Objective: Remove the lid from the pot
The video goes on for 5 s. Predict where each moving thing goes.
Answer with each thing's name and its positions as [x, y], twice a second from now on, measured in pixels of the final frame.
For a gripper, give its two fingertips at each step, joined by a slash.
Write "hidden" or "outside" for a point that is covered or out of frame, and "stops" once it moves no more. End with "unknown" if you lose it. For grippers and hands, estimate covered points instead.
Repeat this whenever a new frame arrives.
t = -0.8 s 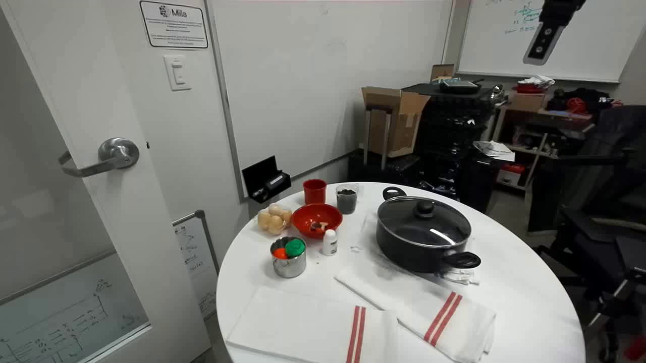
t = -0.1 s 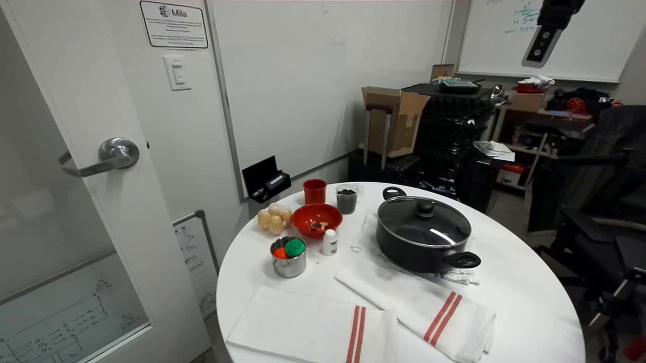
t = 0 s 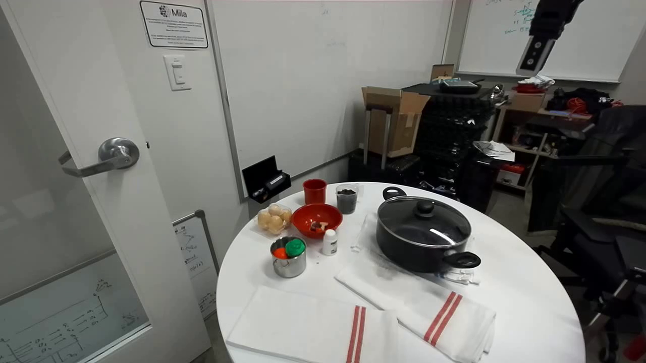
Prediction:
gripper: [529, 68]/[521, 73] [496, 117]/[478, 122] [480, 155]/[454, 159] [475, 182]/[445, 184] [468, 194]/[435, 197] [455, 206]/[420, 208] [452, 211]/[417, 212] [447, 210]/[413, 211] [440, 210]/[411, 209] [432, 210]/[415, 209] [431, 209]/[413, 208]

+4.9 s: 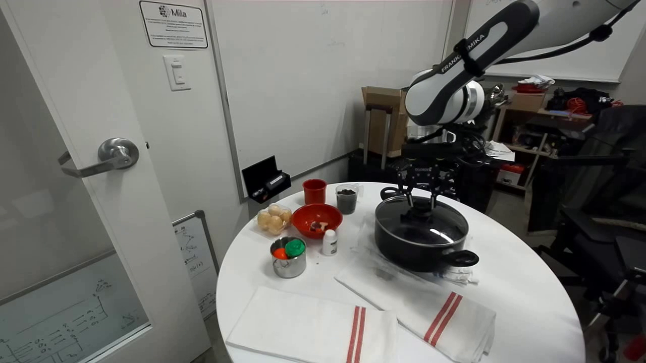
glass lid with black knob: [421, 220] [415, 214] [408, 209] [398, 214] [384, 225] [372, 250] [361, 279] [361, 299] [358, 302] [354, 301] [352, 300]
gripper: [432, 210]/[414, 209] [429, 203]/[411, 202] [423, 194]/[404, 194] [407, 194]/[387, 193] [395, 201]/[372, 203] [380, 225]/[357, 230] [371, 255]/[349, 262] [371, 279]/[351, 285] [364, 283]/[345, 288] [365, 273]/[336, 280] [368, 268]/[334, 276]

